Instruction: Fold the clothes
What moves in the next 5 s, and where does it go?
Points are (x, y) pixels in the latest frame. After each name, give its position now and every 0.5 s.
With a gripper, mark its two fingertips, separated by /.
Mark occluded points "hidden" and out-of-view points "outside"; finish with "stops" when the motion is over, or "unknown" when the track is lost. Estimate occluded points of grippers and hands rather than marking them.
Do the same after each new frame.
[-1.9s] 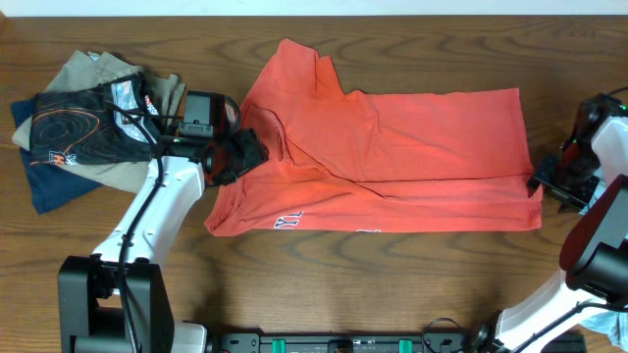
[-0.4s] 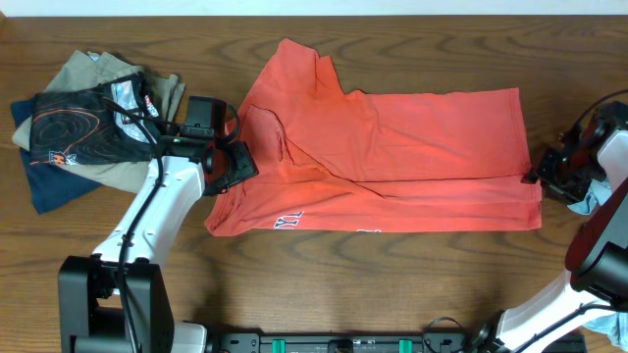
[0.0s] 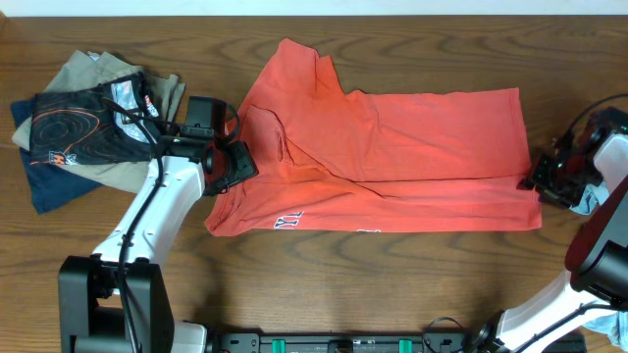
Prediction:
robot's right gripper: (519, 188)/(538, 199) (526, 201)/(528, 203) (533, 194)/(540, 197) (536, 193)/(548, 198) (531, 198)/(545, 205) (536, 197)/(546, 203) (538, 208)/(538, 208) (543, 166)/(547, 168) (531, 170)/(539, 176) (528, 191)/(537, 198) (529, 187)/(537, 194)

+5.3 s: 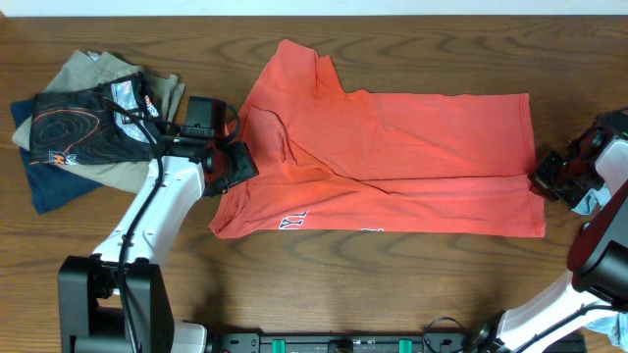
red T-shirt: (374, 158) (374, 157) (375, 154) (376, 153) (376, 153) (371, 162) (362, 178) (354, 194) stops
robot's left gripper: (230, 175)/(253, 165) (230, 175)/(253, 165) (230, 175)/(253, 165) (230, 171)/(254, 162) (233, 199)/(256, 191) (231, 214)/(232, 214) (206, 261)/(209, 259) (190, 236)/(203, 229) (261, 206)/(274, 209) (335, 213)/(347, 227) (357, 215)/(368, 232)
robot's right gripper: (533, 189)/(533, 189) (528, 170)/(528, 170) (531, 159)/(540, 170) (530, 186)/(538, 194) (525, 209)/(527, 210) (529, 232)/(529, 232) (531, 250)/(531, 250) (546, 228)/(551, 232) (546, 205)/(553, 210) (542, 208)/(549, 214) (540, 209)/(546, 214)

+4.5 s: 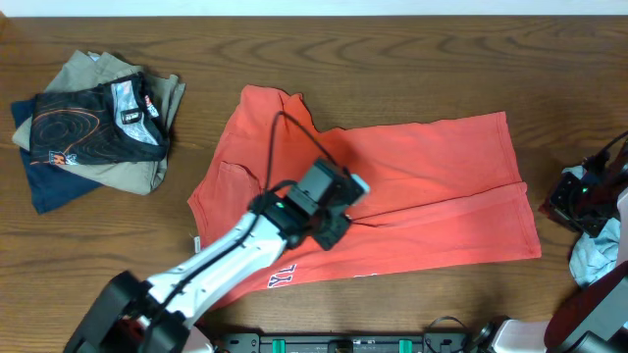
robot's left gripper: (335, 213)/(347, 227) (357, 215)/(368, 232) (357, 219)/(366, 232) (365, 231)/(366, 233) (361, 196)/(362, 197) (339, 200)/(352, 210) (353, 221)/(369, 238) (359, 225)/(370, 237) (359, 222)/(359, 222) (325, 170)/(345, 184) (293, 210)/(317, 224)

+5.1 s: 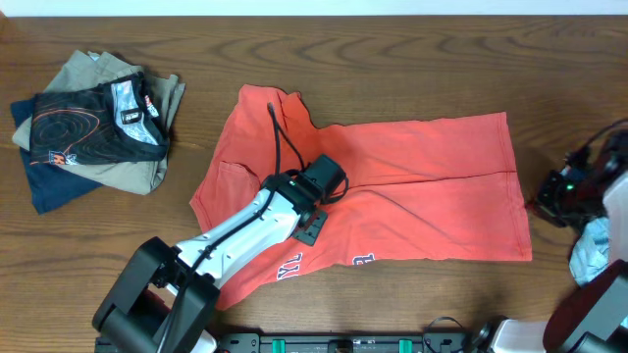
red T-shirt: (350, 192) (346, 191) (339, 193) (340, 198) (348, 204) (352, 208) stops
robot's left gripper: (283, 216)/(308, 229) (247, 226)/(272, 225) (235, 228)/(260, 221) (225, 250)/(254, 244) (227, 200)/(262, 200) (220, 118)/(255, 116) (233, 105)/(262, 106) (255, 118)/(256, 118) (246, 109)/(247, 109) (246, 116)/(247, 116) (246, 116)/(247, 116)
robot's right gripper: (525, 205)/(530, 209) (500, 216)/(501, 217) (496, 225)/(496, 225) (517, 237)/(517, 237) (542, 213)/(551, 219) (519, 146)/(544, 167) (499, 149)/(525, 167) (512, 146)/(537, 161) (502, 130)/(531, 143) (503, 127)/(523, 140) (506, 137)/(506, 137)

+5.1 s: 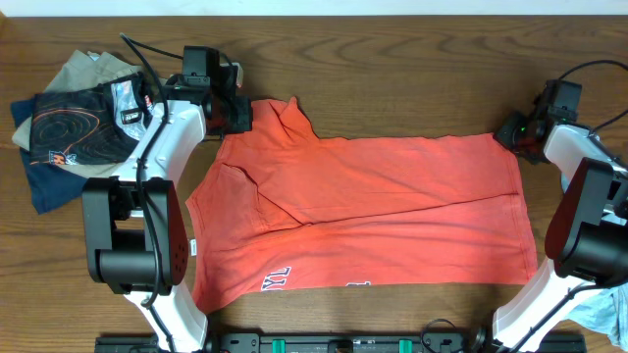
red T-shirt: (352, 209) (353, 211) (357, 224) (356, 243) (357, 247) (357, 251) (357, 251) (357, 251) (357, 251) (356, 223) (355, 204)
robot's left gripper: (246, 116)/(247, 116) (240, 117)/(241, 117) (230, 161)/(231, 161) (220, 202)/(221, 202) (216, 225)/(217, 225) (208, 246)/(209, 246) (197, 253)/(215, 250) (201, 218)/(229, 212) (211, 233)/(238, 228) (221, 179)/(245, 173) (218, 165)/(244, 158)
robot's right gripper: (505, 138)/(505, 138) (520, 137)/(520, 137) (549, 173)/(549, 173) (556, 197)/(556, 197) (554, 214)/(554, 214) (550, 224)/(550, 224) (547, 231)/(555, 236) (533, 225)/(554, 237) (509, 237)/(528, 248) (517, 200)/(520, 203) (508, 188)/(516, 194)

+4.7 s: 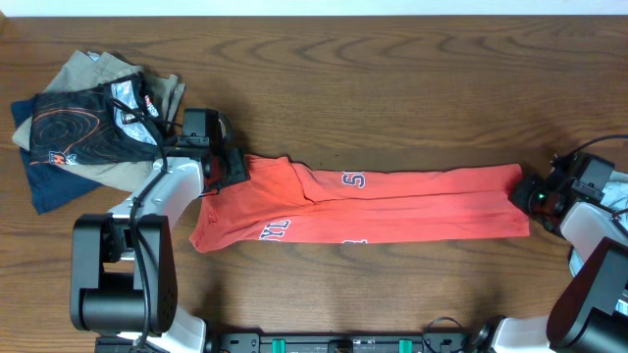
red T-shirt: (355, 204) (355, 204) (355, 204) (355, 204) (355, 204) (355, 204) (355, 204) (355, 204) (369, 204) (394, 203) (381, 202)
robot's left gripper: (221, 171)/(246, 165) (225, 151)/(250, 145) (270, 156)/(295, 155) (281, 163)/(291, 163) (280, 174)/(282, 174) (287, 194)/(296, 193) (267, 176)/(289, 174) (241, 154)/(263, 150) (233, 155)/(256, 150) stops
robot's right gripper: (515, 189)/(518, 192) (511, 182)/(523, 191) (513, 189)/(529, 199) (513, 196)/(529, 205) (514, 196)/(530, 206) (519, 203)/(544, 215) (513, 200)/(543, 213) (501, 200)/(530, 210) (507, 207)/(507, 208) (565, 173)/(565, 173) (482, 170)/(482, 170)

